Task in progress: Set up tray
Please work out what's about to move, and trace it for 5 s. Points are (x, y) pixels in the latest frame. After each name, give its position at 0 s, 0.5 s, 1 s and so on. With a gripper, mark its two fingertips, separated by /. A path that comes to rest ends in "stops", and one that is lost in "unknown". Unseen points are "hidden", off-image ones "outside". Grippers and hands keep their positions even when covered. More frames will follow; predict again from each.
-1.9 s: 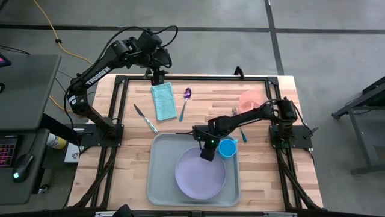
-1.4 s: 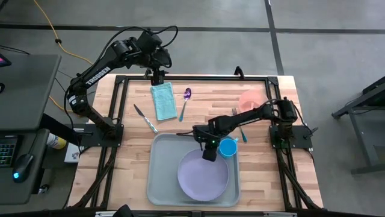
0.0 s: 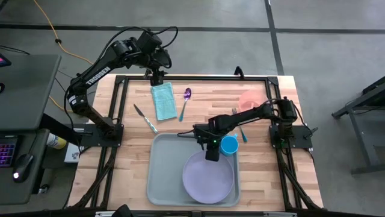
robot's right gripper: (210, 153)/(210, 153) (209, 155)/(210, 150) (204, 146)/(205, 139) (213, 107)/(217, 101) (237, 93)/(243, 89) (237, 95)/(243, 92) (239, 98)/(245, 95) (237, 99)/(244, 97) (239, 107)/(246, 105) (241, 118)/(247, 117) (243, 116)/(244, 116)

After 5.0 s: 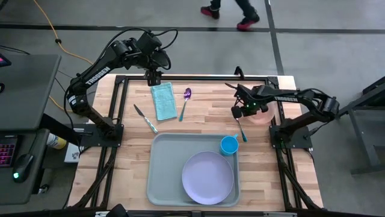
pink bowl: (259, 110) (255, 103) (245, 91) (233, 107) (222, 133) (211, 159) (209, 162) (213, 169) (216, 175) (216, 179) (217, 179)
robot's left gripper: (162, 61)/(163, 73) (162, 61)/(163, 73) (163, 61)/(164, 74) (162, 62)/(164, 74) (165, 60)/(168, 72) (168, 60)/(170, 72) (170, 62)/(171, 74) (172, 65)/(173, 77) stops
robot's right gripper: (243, 116)/(244, 116) (242, 108)/(242, 108) (230, 95)/(230, 95) (219, 114)/(219, 114) (213, 149)/(213, 149) (207, 176)/(207, 176) (202, 180)/(202, 180) (203, 183)/(203, 183) (201, 190)/(201, 190) (204, 194)/(204, 194) (206, 192)/(208, 191)

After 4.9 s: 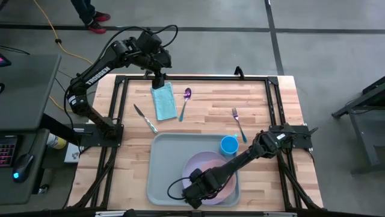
robot's left gripper: (172, 67)/(172, 79) (171, 68)/(171, 80) (171, 68)/(171, 80) (170, 67)/(170, 78) (151, 54)/(154, 65) (151, 78)/(157, 84) (141, 87)/(150, 88) (146, 93)/(155, 94) (149, 91)/(157, 92) (147, 90)/(156, 90) (150, 95)/(158, 94)
robot's right gripper: (205, 192)/(206, 191) (200, 197)/(204, 193) (202, 193)/(207, 187) (195, 170)/(199, 164) (225, 108)/(230, 101) (251, 89)/(255, 83) (239, 96)/(243, 91) (237, 96)/(241, 91) stops

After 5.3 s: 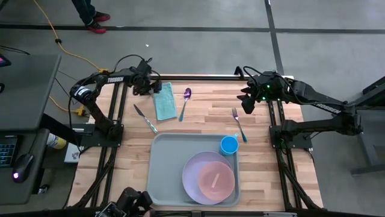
teal napkin: (164, 101) (164, 101) (165, 101) (165, 101) (165, 101) (166, 101) (166, 101) (167, 101) (166, 98) (163, 93) (161, 95)
robot's left gripper: (152, 94)/(160, 93) (155, 95)/(163, 94) (156, 95)/(164, 95) (156, 95)/(162, 95) (157, 98)/(162, 98) (157, 98)/(162, 98) (160, 97)/(161, 97) (161, 95)/(161, 95) (162, 87)/(162, 87) (160, 83)/(160, 83) (158, 82)/(158, 82)

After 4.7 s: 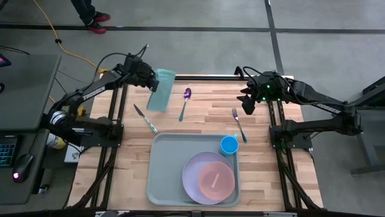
teal napkin: (161, 90) (161, 98) (161, 106) (163, 118) (166, 139) (169, 159) (170, 167) (164, 164) (167, 165) (170, 160) (170, 164)
robot's left gripper: (159, 82)/(159, 82) (160, 85)/(160, 85) (159, 97)/(159, 97) (155, 110)/(155, 110) (161, 133)/(161, 133) (167, 157)/(167, 157) (168, 160)/(168, 160) (162, 155)/(162, 155) (165, 155)/(165, 155) (165, 150)/(165, 150) (164, 154)/(164, 154)

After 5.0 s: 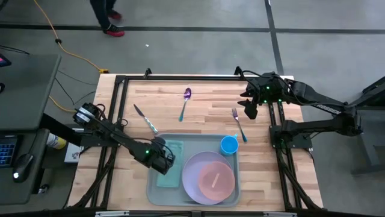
robot's left gripper: (164, 154)/(164, 154) (163, 153)/(163, 153) (162, 152)/(165, 153) (158, 150)/(164, 152) (157, 138)/(164, 140) (151, 120)/(158, 121) (147, 115)/(154, 115) (150, 123)/(156, 120) (146, 125)/(152, 122) stops

